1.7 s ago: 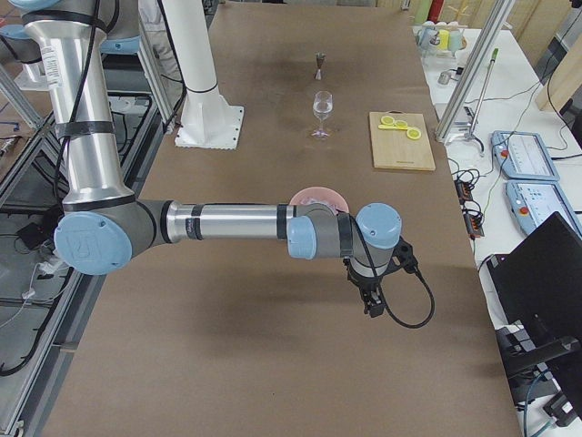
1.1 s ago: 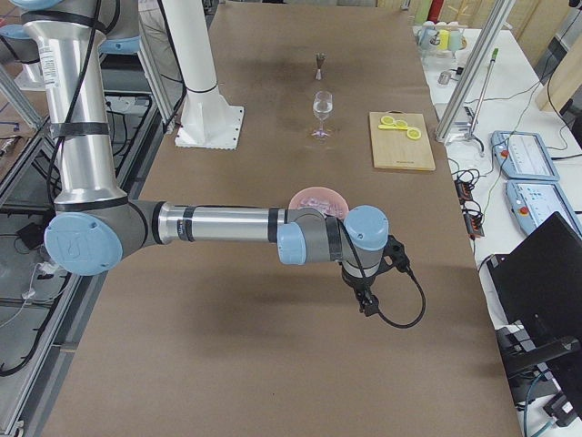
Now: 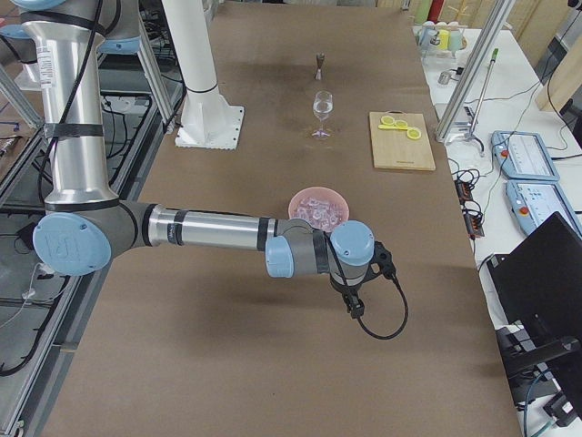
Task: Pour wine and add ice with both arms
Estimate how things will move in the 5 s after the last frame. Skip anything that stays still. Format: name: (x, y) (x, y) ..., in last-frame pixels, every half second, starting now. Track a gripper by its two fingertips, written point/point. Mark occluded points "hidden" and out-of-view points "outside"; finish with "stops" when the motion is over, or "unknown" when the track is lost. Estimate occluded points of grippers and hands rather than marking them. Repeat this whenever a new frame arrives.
robot's left gripper: outside/(319, 0) outside/(314, 2) (329, 16)/(321, 20) (326, 33)/(316, 37) (322, 41)/(312, 47) (324, 44)/(312, 51) (322, 56)/(310, 63) (323, 62)/(311, 69) (325, 66)/(313, 73) (322, 71)/(318, 73) (320, 74)/(317, 75)

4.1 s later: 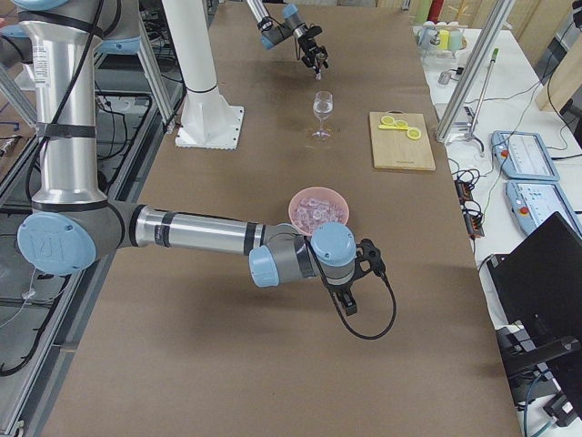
steel jigger: (320, 66) (322, 67) (324, 67) (329, 69) (338, 72) (339, 73) (341, 74) (343, 75) (344, 76) (345, 76) (341, 81)
robot's left gripper: (325, 67)/(314, 73) (321, 71)/(318, 73) (322, 74)/(319, 76) (335, 79)/(331, 80) (342, 82)/(338, 83) (347, 78)/(343, 81) (348, 80)/(344, 83) (349, 82)/(345, 86) (351, 82)/(347, 86) (351, 83)/(347, 86) (346, 87)/(343, 90)
robot's right gripper: (333, 277)/(347, 307) (333, 276)/(347, 306) (335, 273)/(349, 303) (340, 268)/(354, 298) (342, 267)/(356, 297) (344, 265)/(355, 296) stops

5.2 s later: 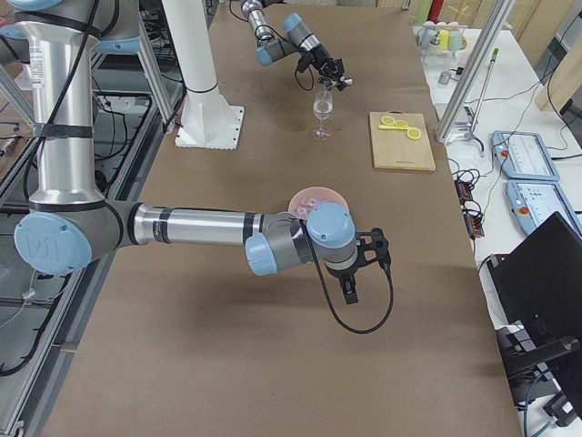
steel jigger: (338, 83) (340, 80) (341, 77) (343, 74) (354, 65) (366, 55) (370, 49) (365, 47) (361, 51) (358, 55) (356, 57)
robot's left gripper: (345, 88)/(342, 91) (346, 87)/(343, 90) (349, 84)/(346, 87) (350, 79)/(347, 82) (361, 67)/(358, 71) (375, 58)/(373, 62) (370, 56)/(369, 59) (367, 51)/(366, 53) (363, 57)/(362, 59) (361, 59)/(360, 62) (359, 57)/(356, 65)
robot's right gripper: (344, 263)/(352, 295) (341, 263)/(348, 296) (337, 261)/(344, 294) (337, 260)/(345, 293) (340, 256)/(348, 288) (344, 250)/(354, 282) (349, 238)/(362, 268) (354, 228)/(369, 256) stops

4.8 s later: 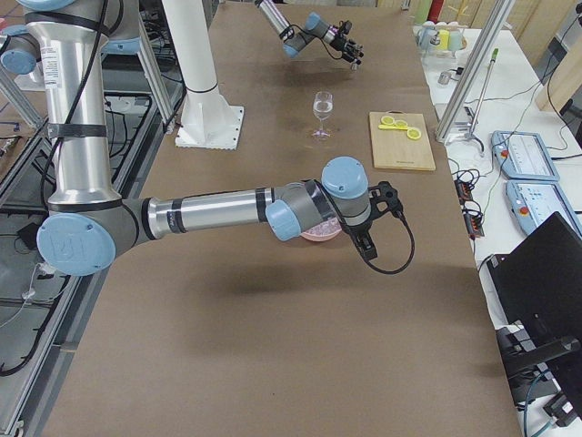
clear ice cube: hidden hidden (320, 219) (320, 219) (320, 219) (320, 219) (321, 217) (323, 204) (325, 191) (328, 137) (332, 86)
robot's left gripper: (360, 58)/(358, 64) (353, 53)/(349, 62) (344, 46)/(340, 53) (351, 25)/(350, 29) (358, 12)/(359, 16) stops
robot's right gripper: (354, 226)/(369, 254) (355, 224)/(369, 252) (355, 224)/(369, 251) (351, 227)/(366, 252) (344, 210)/(352, 235) (322, 195)/(328, 218) (313, 205)/(318, 222) (313, 213)/(315, 218) (321, 189)/(322, 194) (332, 118)/(332, 123) (329, 86)/(329, 90)

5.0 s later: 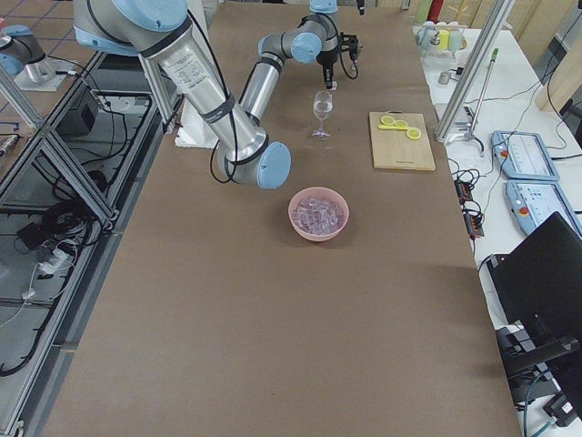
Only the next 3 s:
clear ice cube: (332, 86) (328, 96) (324, 107) hidden hidden hidden (323, 109)
robot's left gripper: (357, 11)/(359, 16) (358, 11)/(360, 16) (358, 10)/(360, 16) (359, 9)/(361, 15) (356, 4)/(357, 11) outside/(342, 5) outside/(332, 6)
robot's right gripper: (329, 86)/(329, 91) (326, 83)/(326, 90) (329, 81)/(329, 98) (352, 133)/(358, 154) (368, 207)/(379, 231) (368, 236)/(380, 263) (367, 238)/(379, 265)

